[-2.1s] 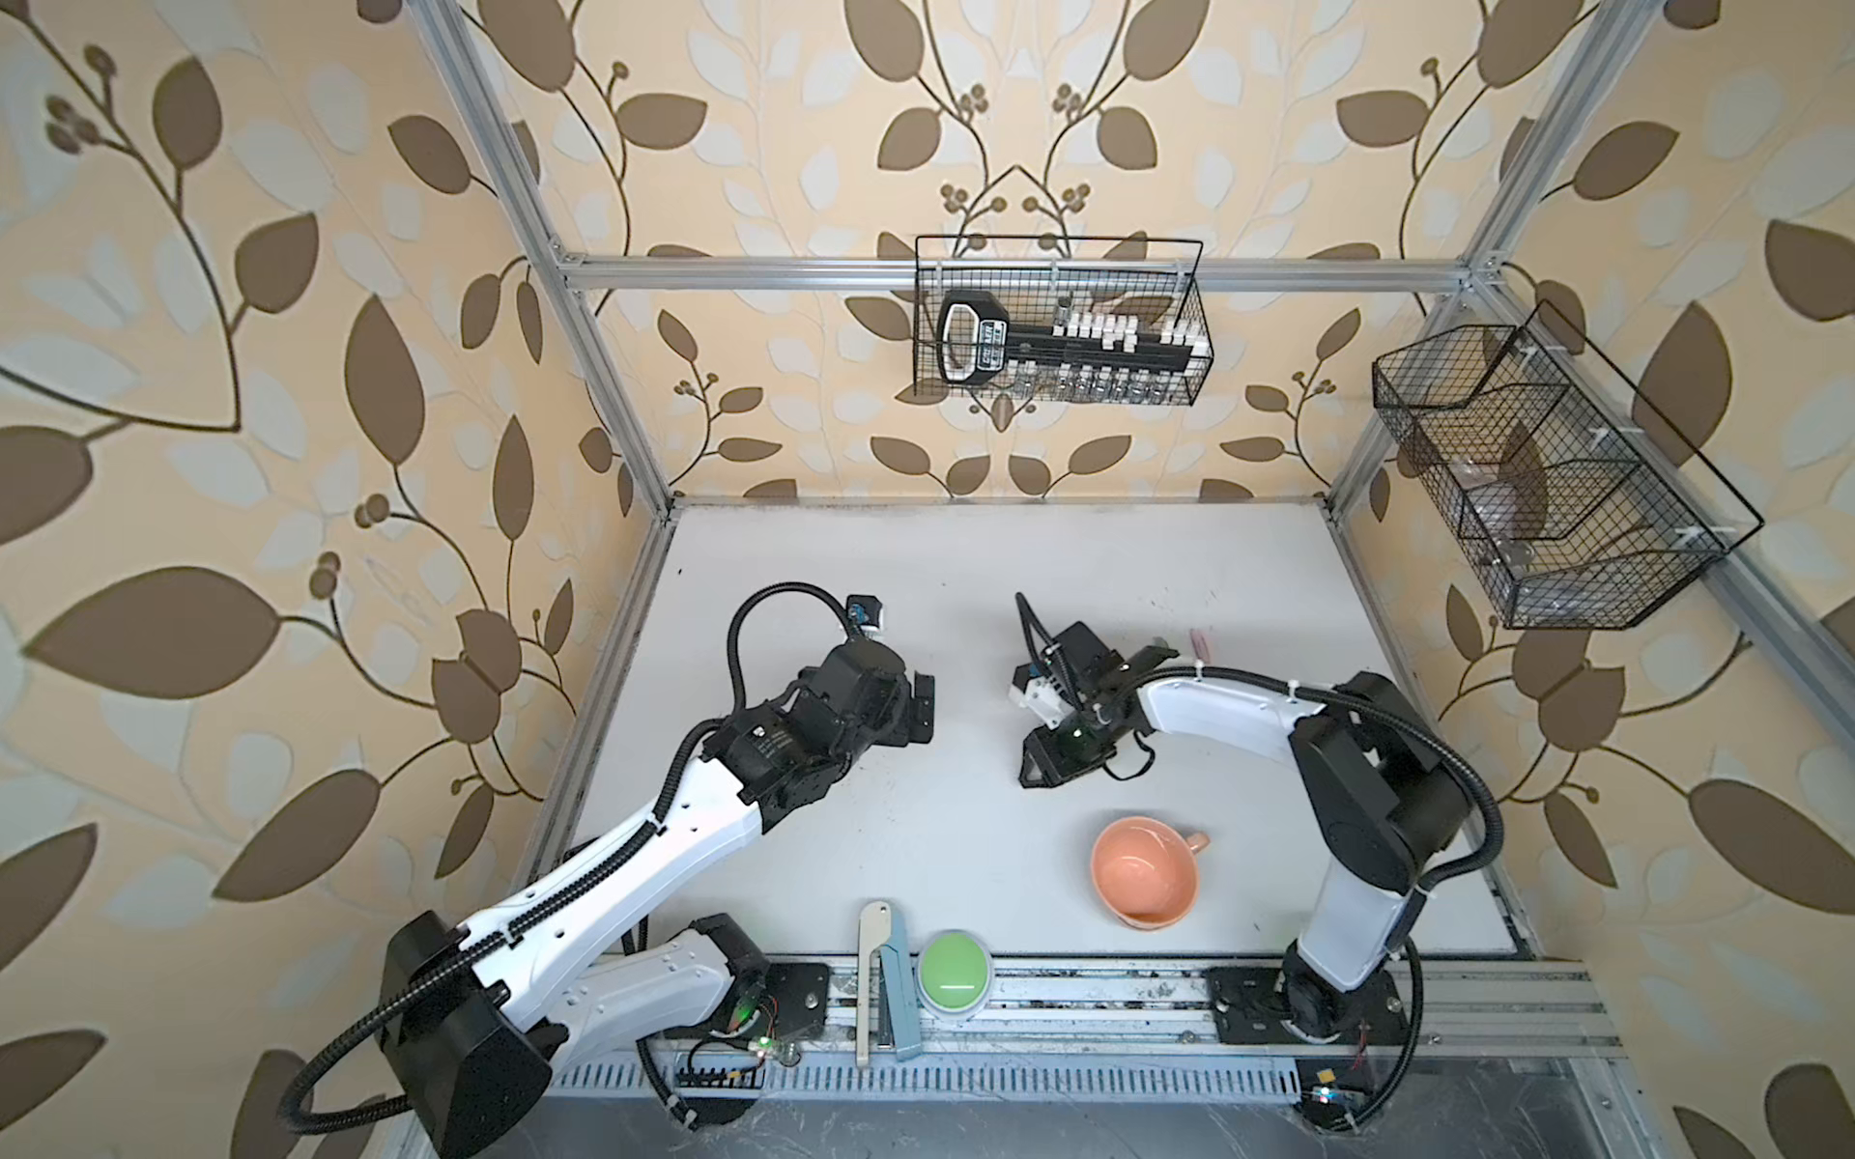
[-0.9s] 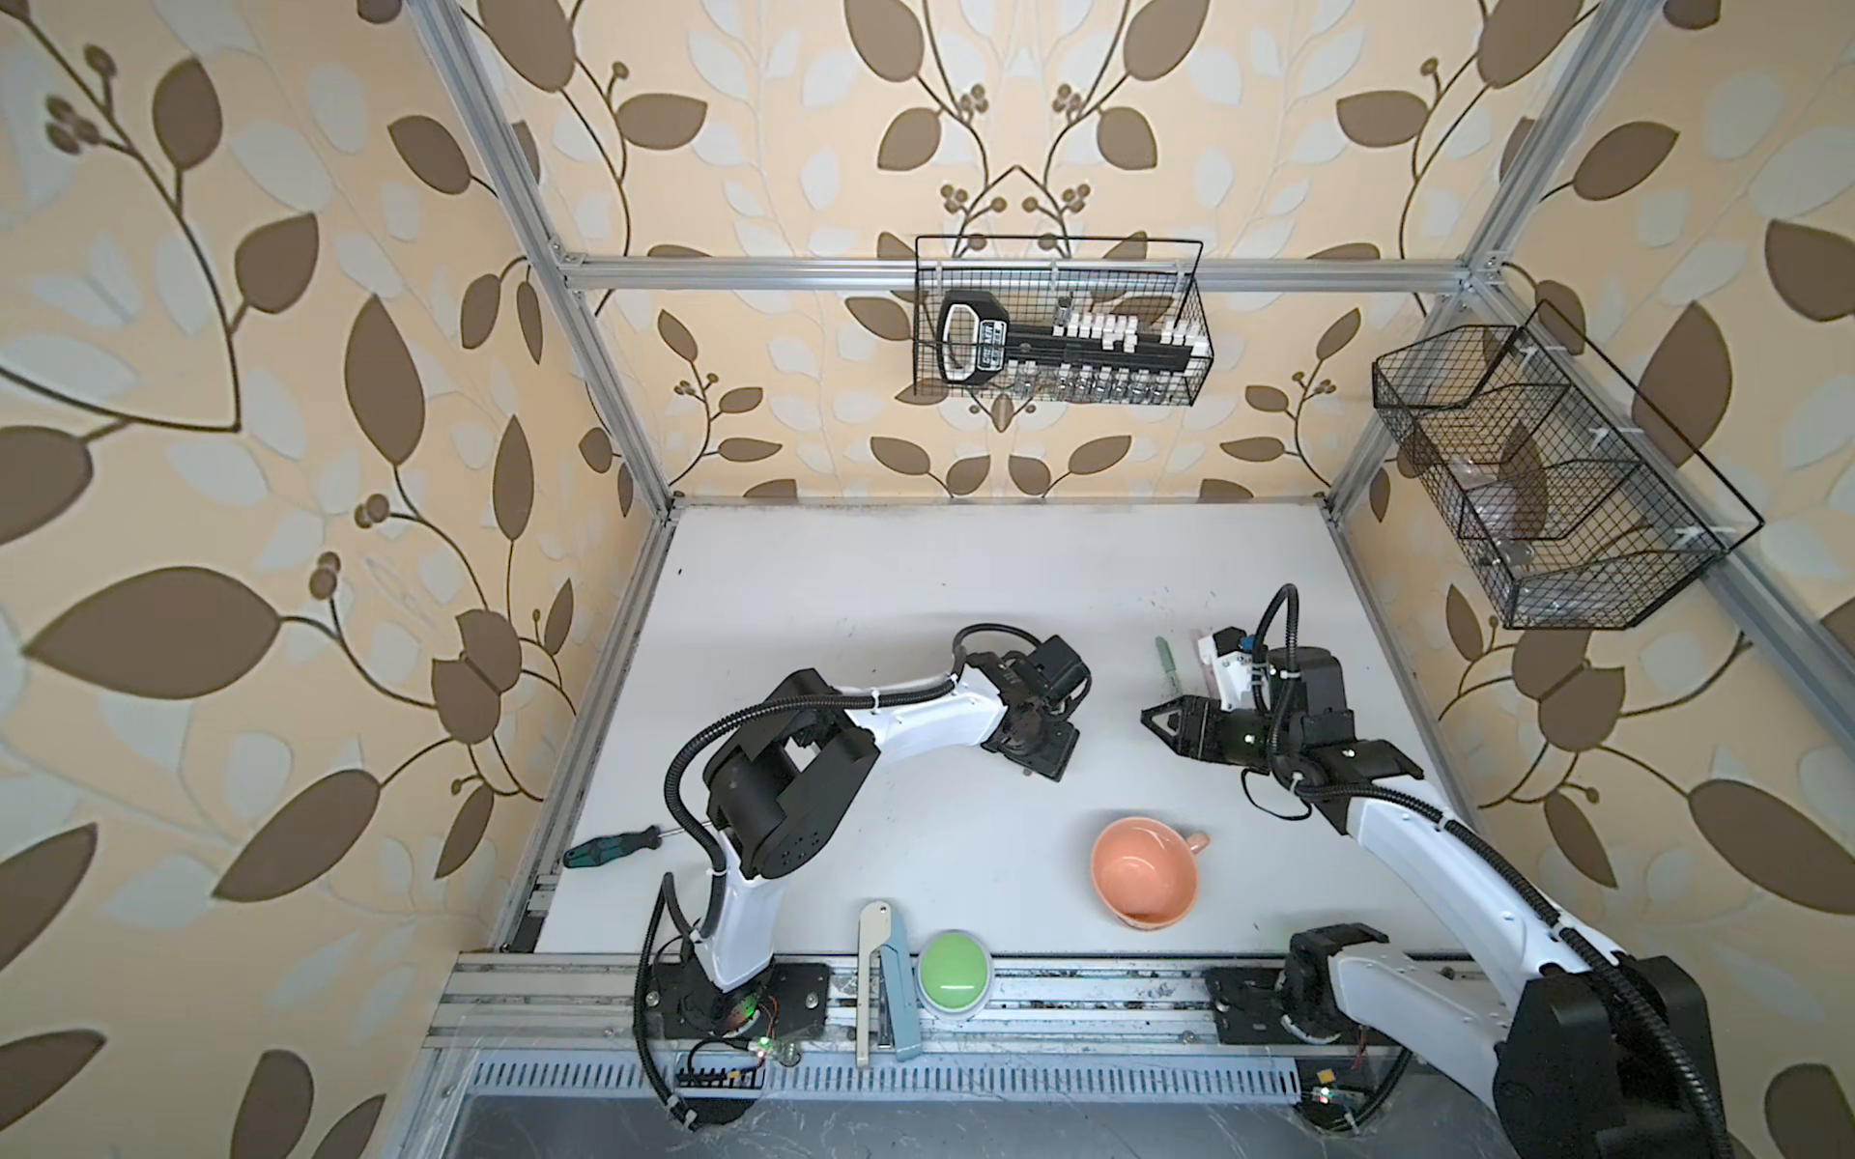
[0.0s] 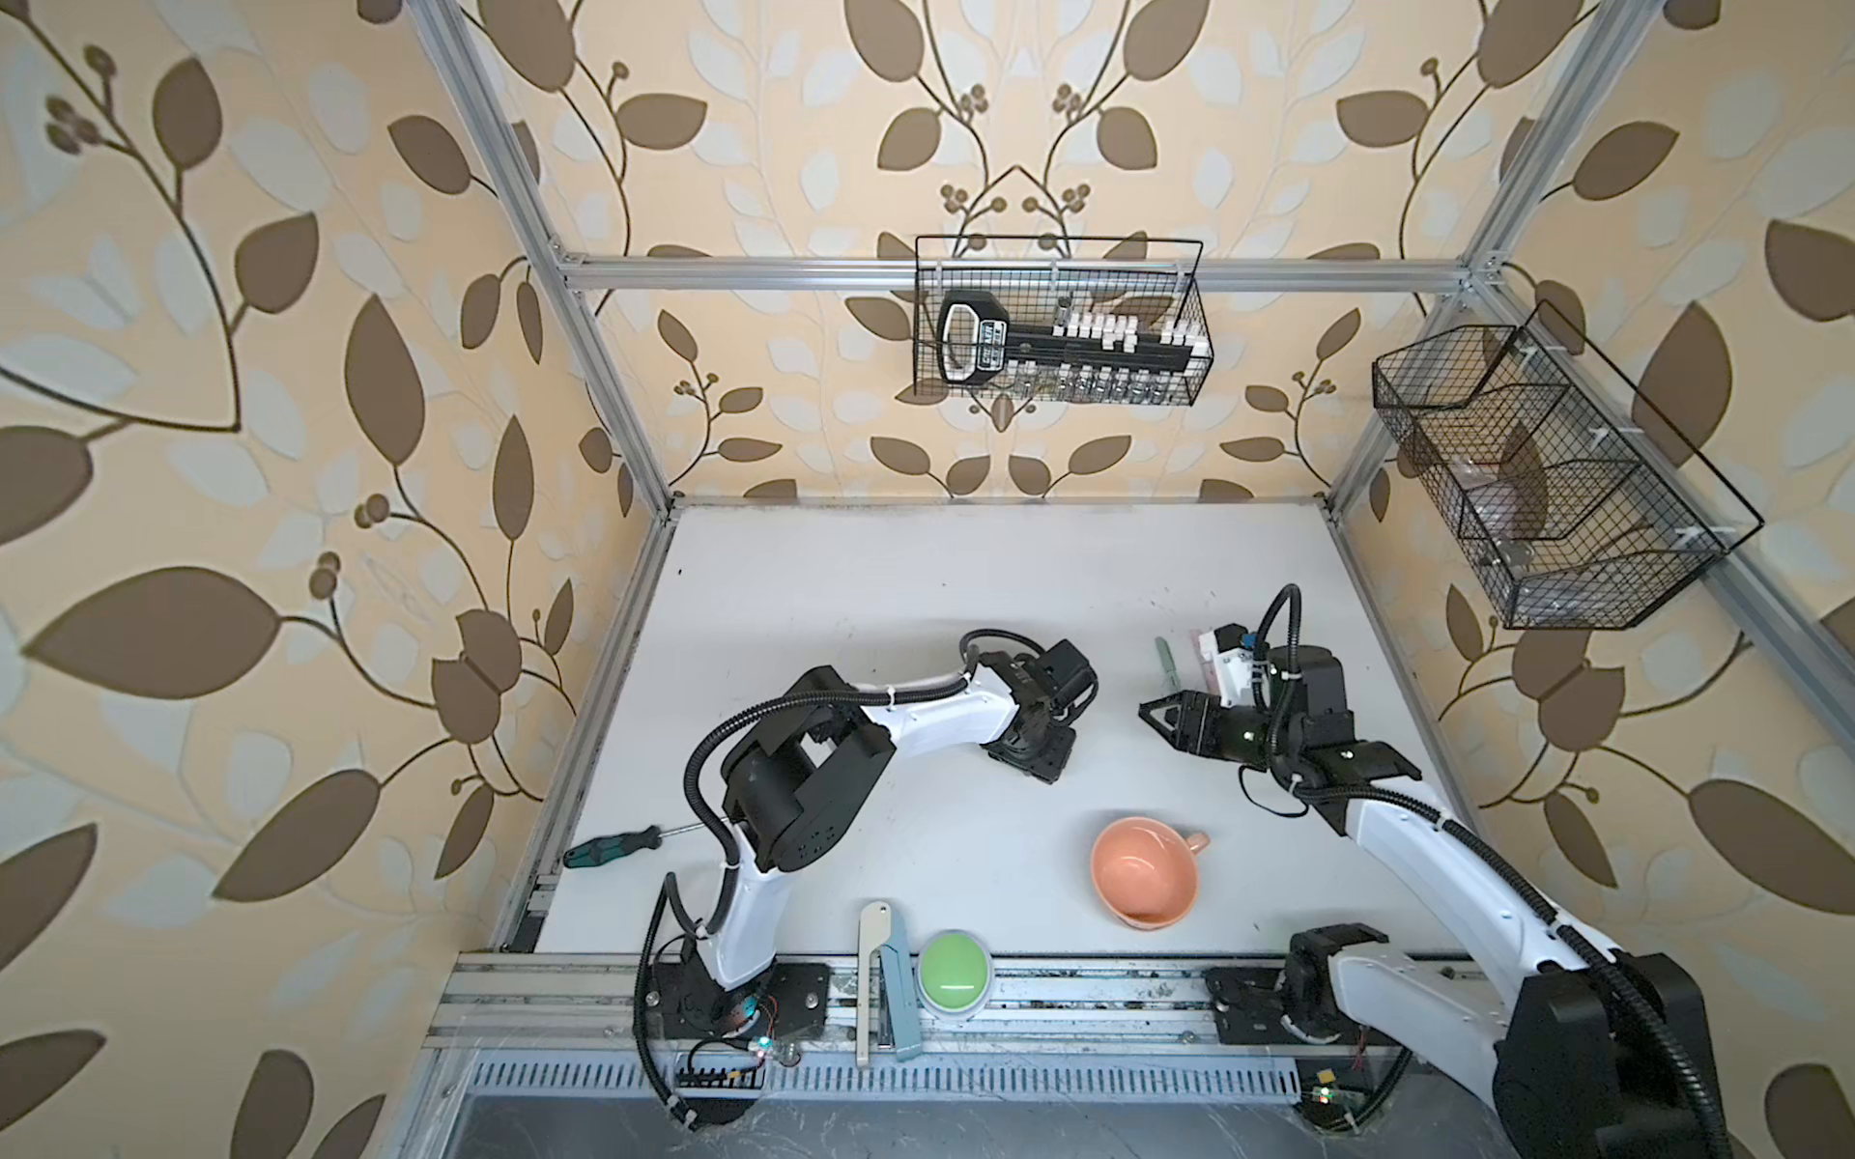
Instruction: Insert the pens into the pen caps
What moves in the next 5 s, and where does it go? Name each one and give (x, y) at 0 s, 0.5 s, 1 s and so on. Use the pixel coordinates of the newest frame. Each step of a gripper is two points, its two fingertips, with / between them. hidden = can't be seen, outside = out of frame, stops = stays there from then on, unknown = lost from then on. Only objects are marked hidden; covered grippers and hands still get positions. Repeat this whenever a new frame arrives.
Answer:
brown pen: hidden hidden hidden hidden (977, 597) (853, 604) (794, 615) (769, 620) (771, 620) (843, 644) (914, 684)
robot's left gripper: (1024, 755)/(1053, 768) (1039, 756)/(1050, 761) (1047, 755)/(1052, 758) (1054, 744)/(1056, 746) (993, 643)/(1044, 660) (805, 593)/(863, 587) (769, 634)/(820, 616) (753, 634)/(791, 615) (769, 624)/(777, 620) (828, 638)/(834, 636) (913, 695)/(934, 698)
robot's right gripper: (1141, 711)/(1165, 716) (1142, 710)/(1166, 715) (1126, 722)/(1151, 726) (1083, 718)/(1106, 724) (1123, 684)/(1149, 690) (1134, 701)/(1162, 706) stops

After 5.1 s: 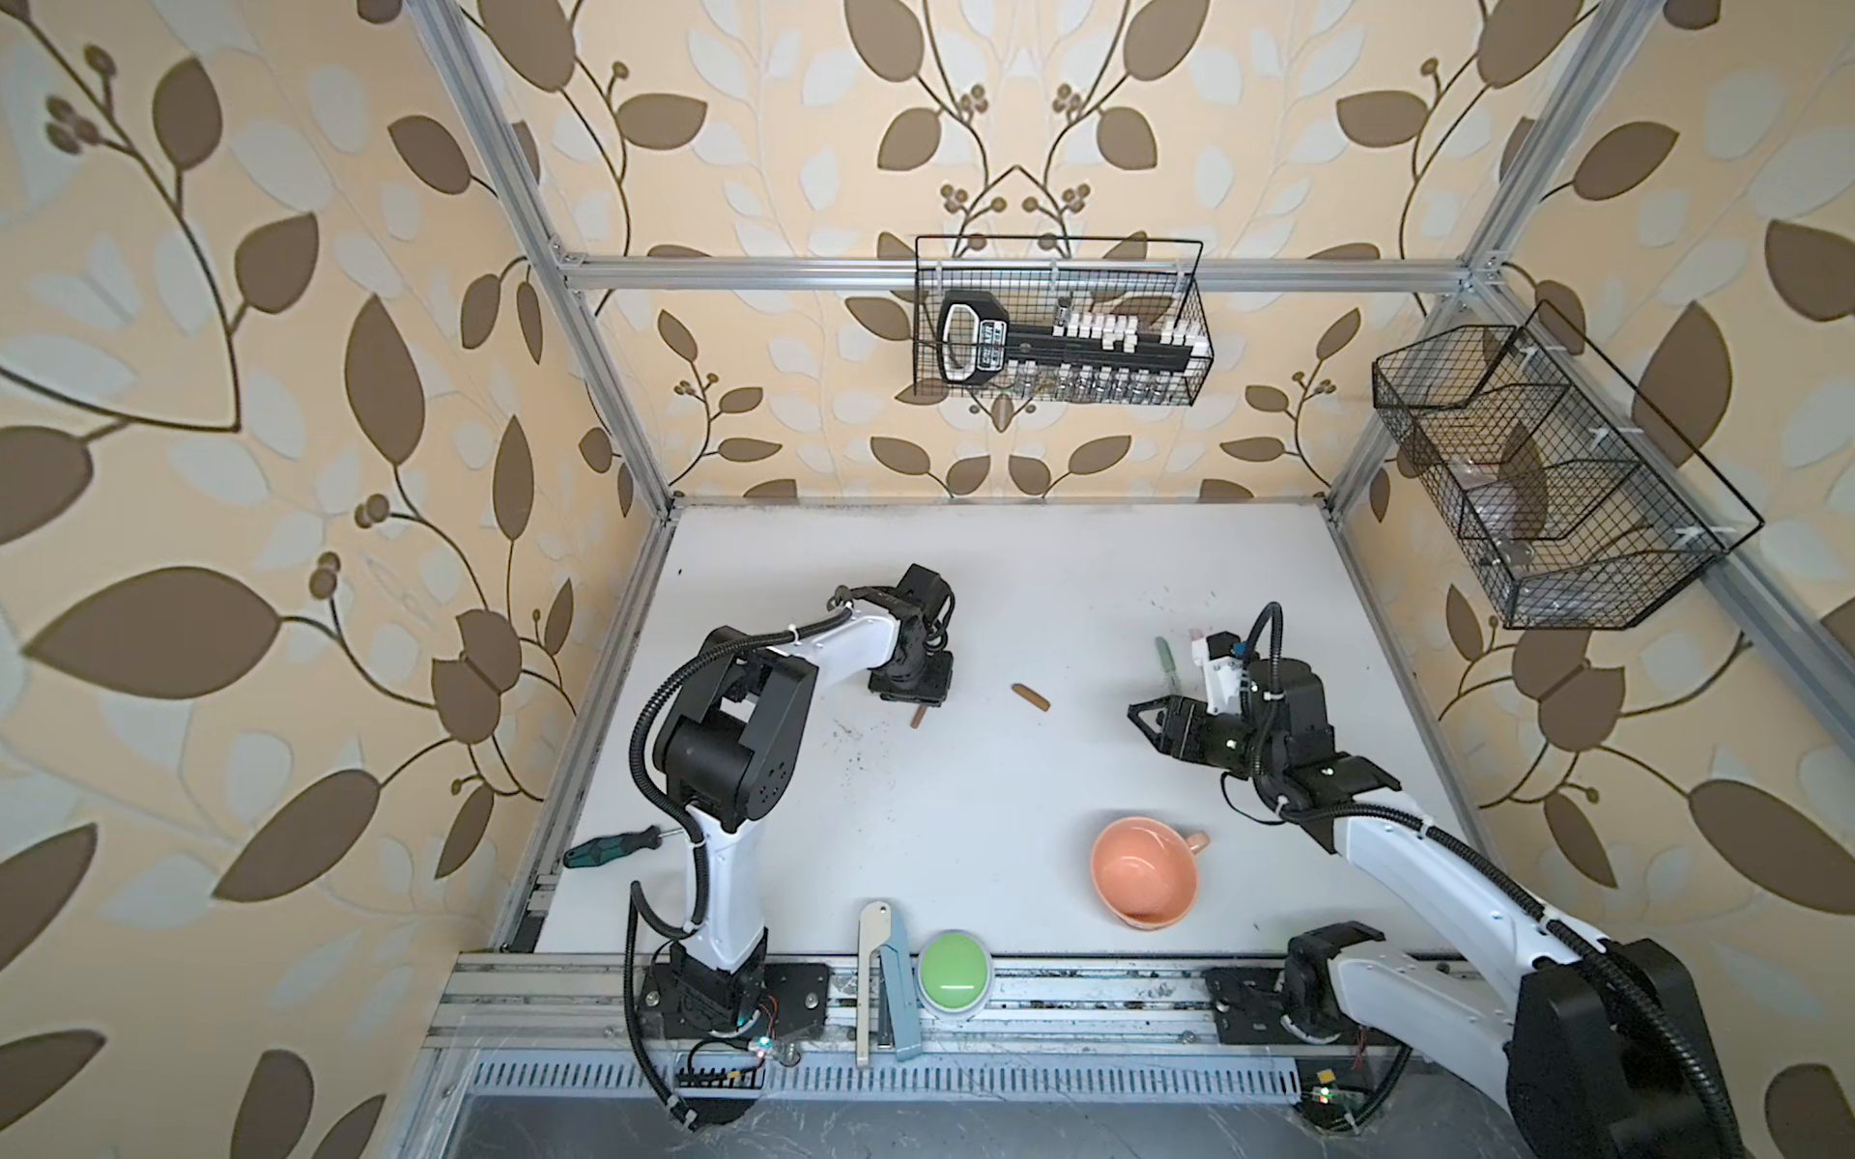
brown pen: (927, 693) (930, 693) (942, 701) (980, 716) (987, 707) (992, 701) (1009, 699) (1032, 691) (1032, 680) (1024, 674) (1018, 670)
robot's left gripper: (913, 697)/(939, 700) (927, 702)/(938, 704) (944, 710)/(949, 711) (980, 720)/(984, 721) (987, 710)/(991, 711) (992, 705)/(997, 706) (976, 701)/(1014, 710) (993, 706)/(1029, 713) (1011, 705)/(1038, 712) (1014, 711)/(1034, 715) (1017, 709)/(1022, 710)
robot's right gripper: (1131, 712)/(1157, 718) (1124, 712)/(1150, 718) (1082, 710)/(1109, 713) (994, 687)/(1019, 690) (986, 679)/(1008, 685) (984, 672)/(996, 677) (1002, 669)/(1005, 670) (1029, 660)/(1031, 661) (1021, 655)/(1022, 657) (1012, 650)/(1013, 652) (1005, 652)/(1007, 655)

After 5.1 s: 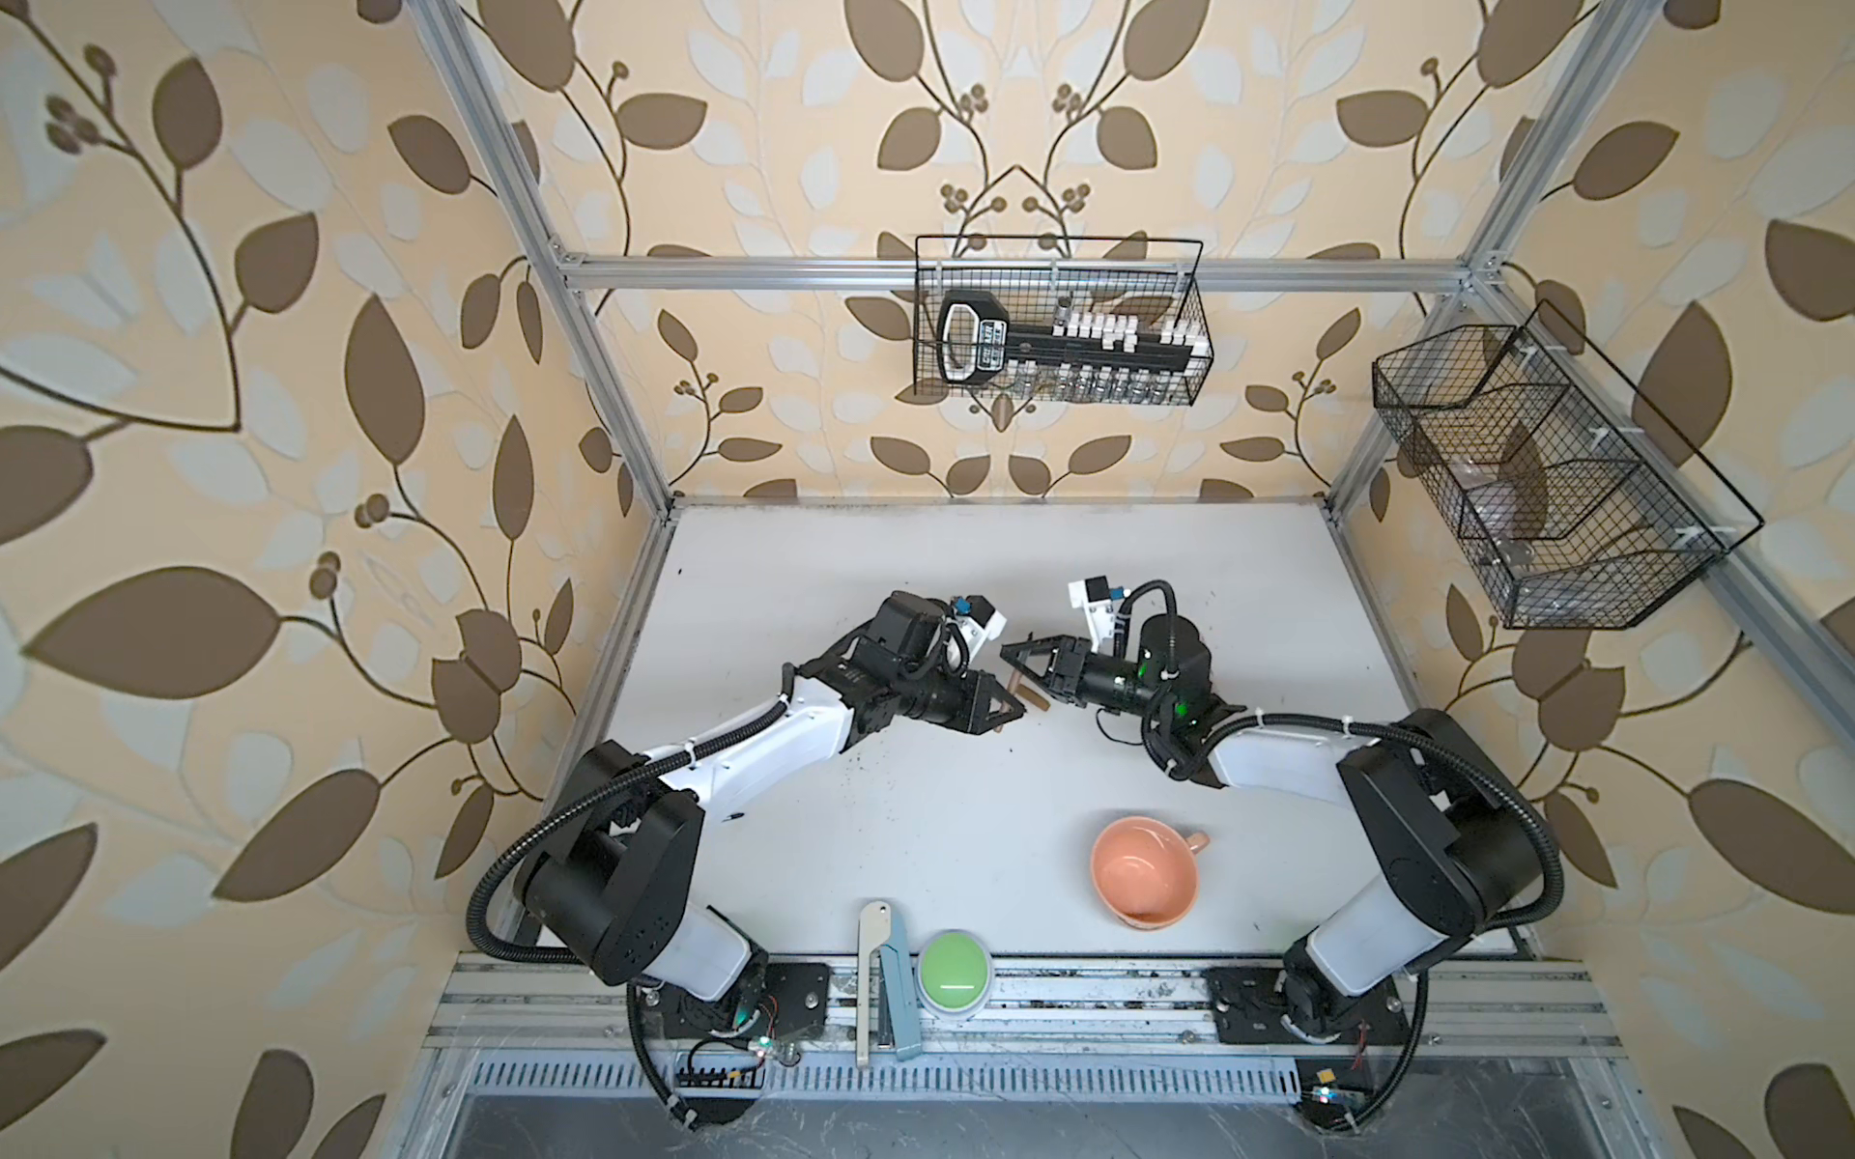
brown pen: (1017, 669) (965, 653) (917, 650) (910, 655) (907, 655) (908, 656) (913, 696) (916, 776) (907, 782) stops
robot's left gripper: (1015, 709)/(1020, 710) (966, 695)/(972, 697) (914, 696)/(921, 698) (908, 700)/(915, 702) (908, 700)/(915, 703) (907, 700)/(916, 703) (906, 702)/(916, 704) (916, 717)/(925, 719) (867, 719)/(917, 719) (810, 783)/(843, 756) (844, 799)/(871, 765)
robot's right gripper: (1003, 651)/(1008, 656) (1037, 614)/(1057, 608) (1020, 691)/(1041, 678) (1026, 703)/(1040, 691) (1024, 702)/(1033, 693) (1025, 705)/(1034, 696) (1025, 703)/(1031, 697) (1044, 696)/(1050, 691) (1016, 696)/(1040, 678) (929, 776)/(946, 746) (923, 796)/(938, 766)

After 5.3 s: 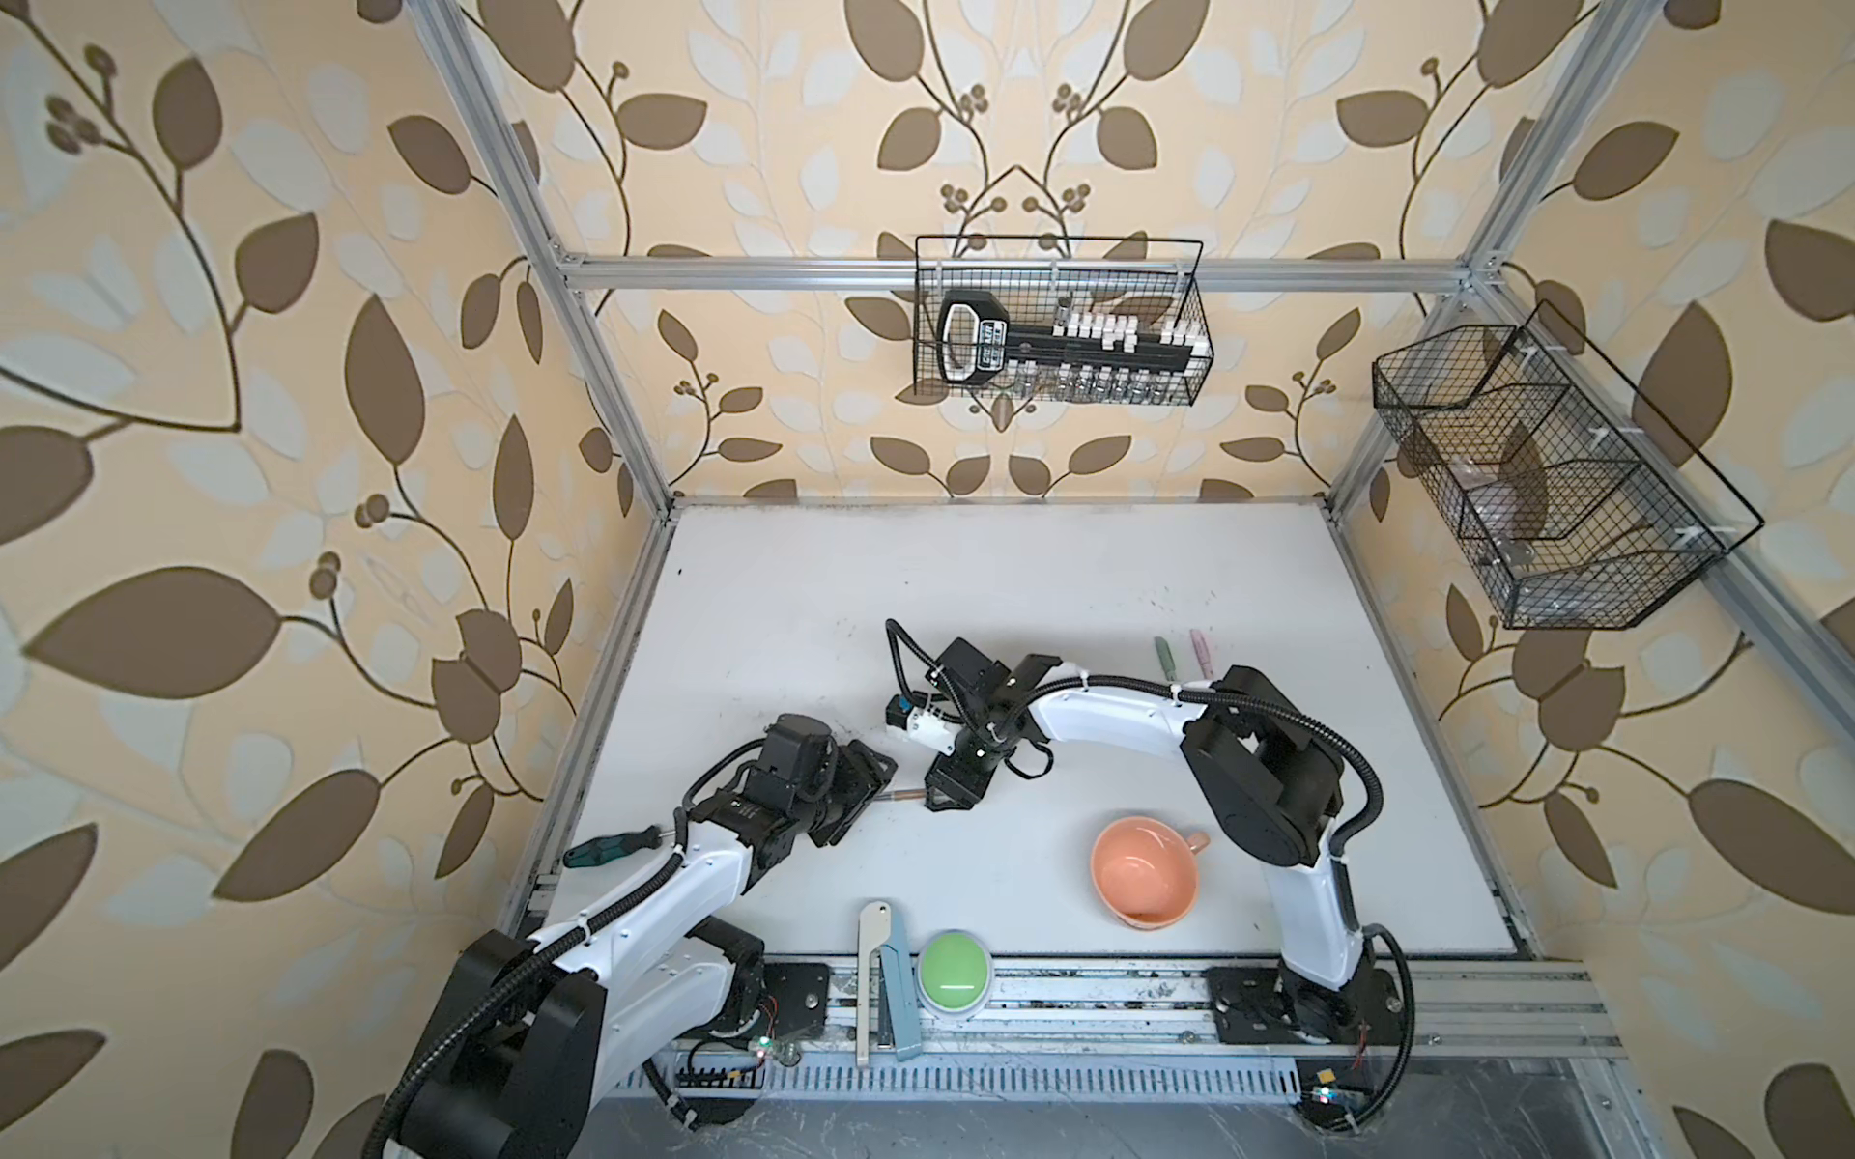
brown pen: (913, 794) (919, 780) (932, 766) (962, 755) (978, 748) (1001, 748) (1004, 748) (1010, 753) (1018, 758) hidden hidden
robot's left gripper: (861, 801)/(891, 766) (876, 784)/(908, 750) (912, 733)/(941, 711) (932, 745)/(972, 731) (978, 740)/(999, 736) (990, 755)/(1009, 757) (997, 758)/(1008, 760) (1001, 763)/(1006, 764) (998, 763)/(1017, 766) (1016, 769)/(1039, 773) (1004, 784)/(1023, 788)
robot's right gripper: (930, 807)/(945, 777) (933, 811)/(949, 784) (948, 828)/(965, 807) (1004, 755)/(1025, 740) (1058, 735)/(1082, 725) (1075, 726)/(1099, 719) (1078, 721)/(1102, 715) (1053, 743)/(1080, 742) (1027, 726)/(1053, 730) (1093, 678)/(1122, 685) (1106, 691)/(1134, 698)

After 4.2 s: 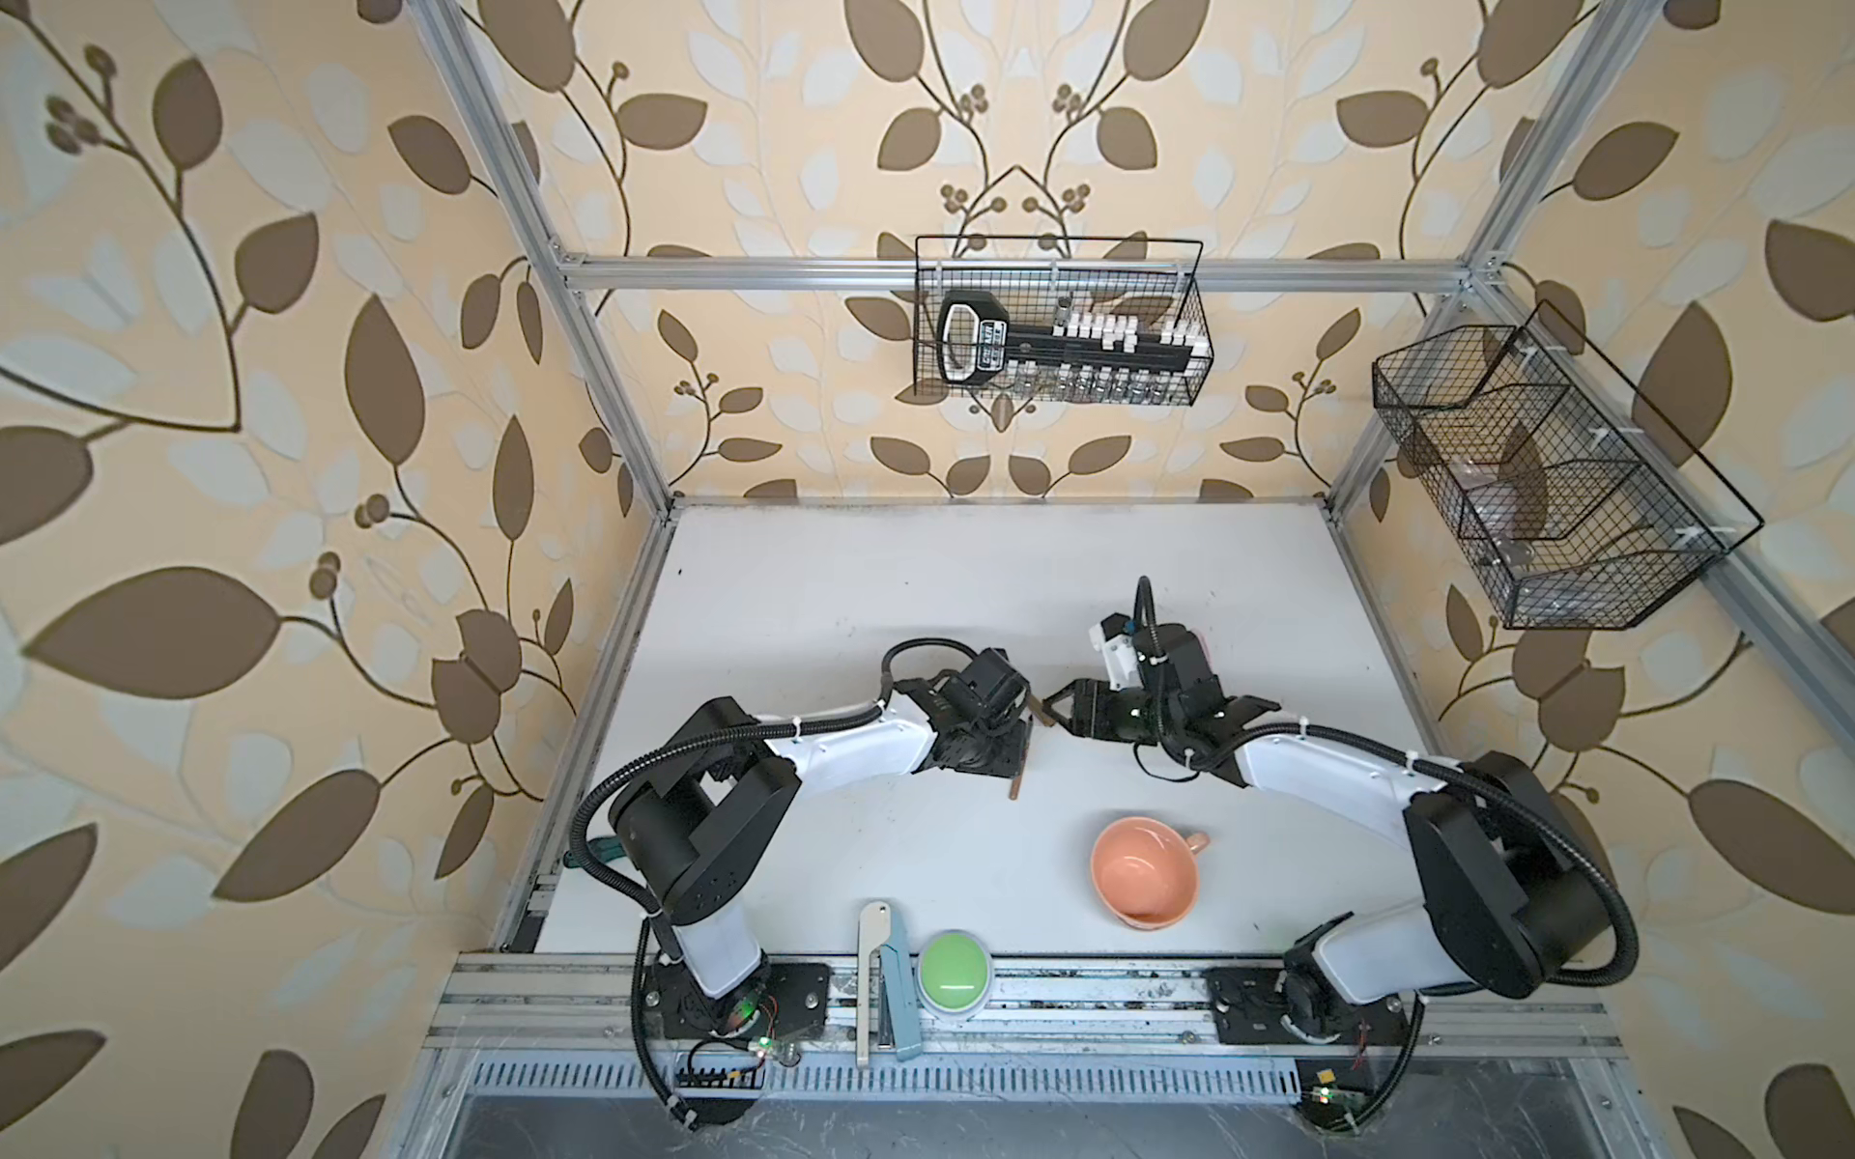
brown pen: (1020, 759) hidden hidden hidden hidden hidden hidden hidden (1030, 724) stops
robot's left gripper: (995, 755)/(1019, 758) (1006, 785)/(1024, 789) (1011, 783)/(1023, 785) (1017, 780)/(1022, 782) (1012, 779)/(1017, 780) (1014, 769)/(1018, 770) (1018, 761)/(1022, 761) (988, 749)/(1032, 759) (990, 731)/(1039, 736) (1028, 742)/(1057, 748) (1036, 739)/(1048, 742)
robot's right gripper: (1045, 705)/(1073, 709) (1104, 685)/(1132, 692) (1104, 692)/(1133, 700) (1065, 731)/(1095, 735) (1030, 726)/(1058, 730) (1013, 721)/(1038, 727) (1006, 716)/(1021, 720) (1018, 703)/(1021, 704) (1031, 678)/(1034, 679) (1025, 687)/(1027, 688) (1022, 692)/(1024, 693)

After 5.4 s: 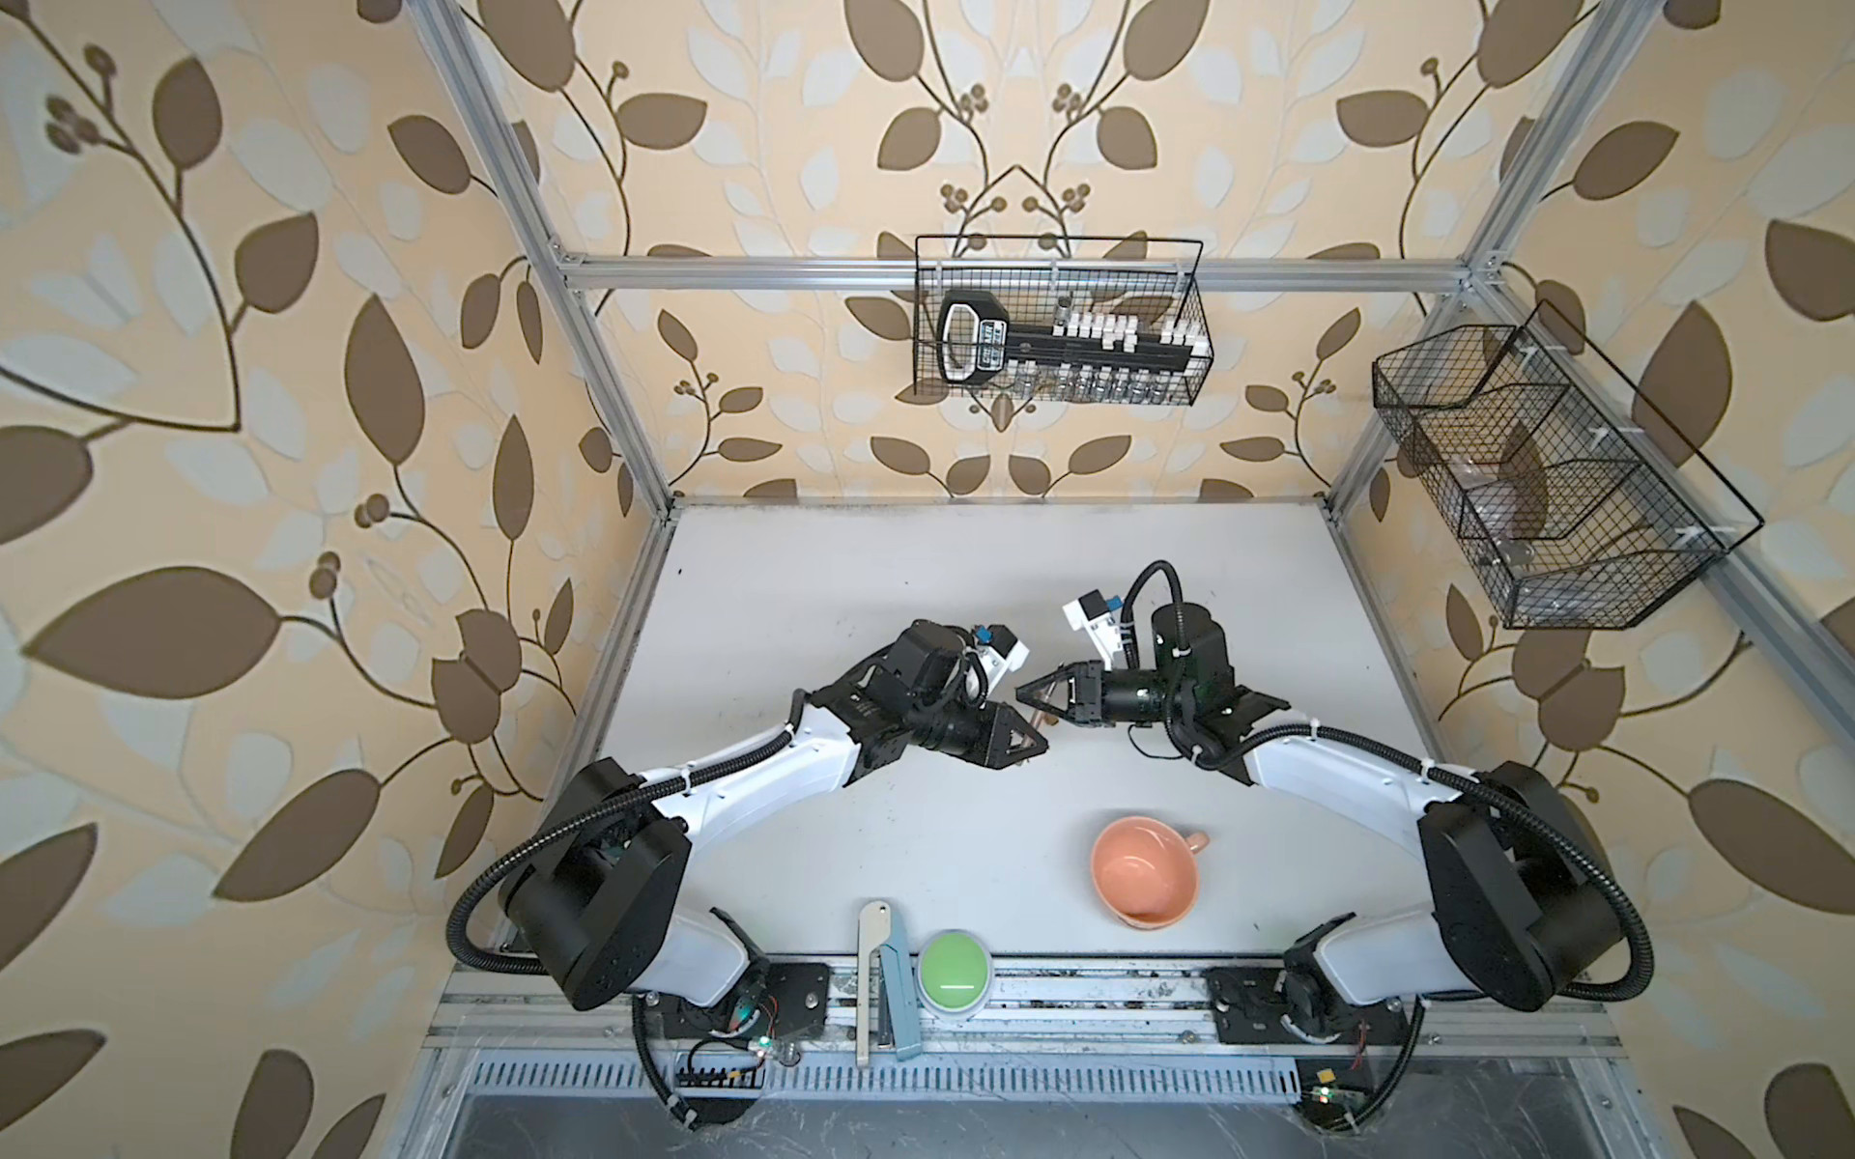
brown pen: (1029, 716) (1020, 695) (974, 680) (948, 687) (945, 691) (953, 696) (971, 704) (989, 712) (1009, 707) (1018, 703) (1020, 693)
brown pen cap: (1043, 707) (1043, 707) (1043, 707) hidden hidden hidden hidden (1061, 666) (1067, 633) (1066, 619) (1064, 617)
robot's left gripper: (1038, 745)/(1046, 747) (1019, 736)/(1025, 738) (973, 717)/(980, 719) (947, 729)/(955, 731) (944, 734)/(952, 736) (945, 735)/(953, 737) (950, 734)/(957, 736) (979, 750)/(986, 752) (1004, 743)/(1010, 747) (1015, 738)/(1021, 742) (1021, 724)/(1027, 728)
robot's right gripper: (1019, 695)/(1021, 695) (1051, 647)/(1073, 644) (1026, 716)/(1045, 706) (1034, 719)/(1048, 710) (1043, 705)/(1055, 699) (1037, 709)/(1045, 705) (1042, 707)/(1048, 704) (1059, 681)/(1063, 680) (1065, 636)/(1069, 636) (1056, 622)/(1058, 622) (1063, 614)/(1065, 612)

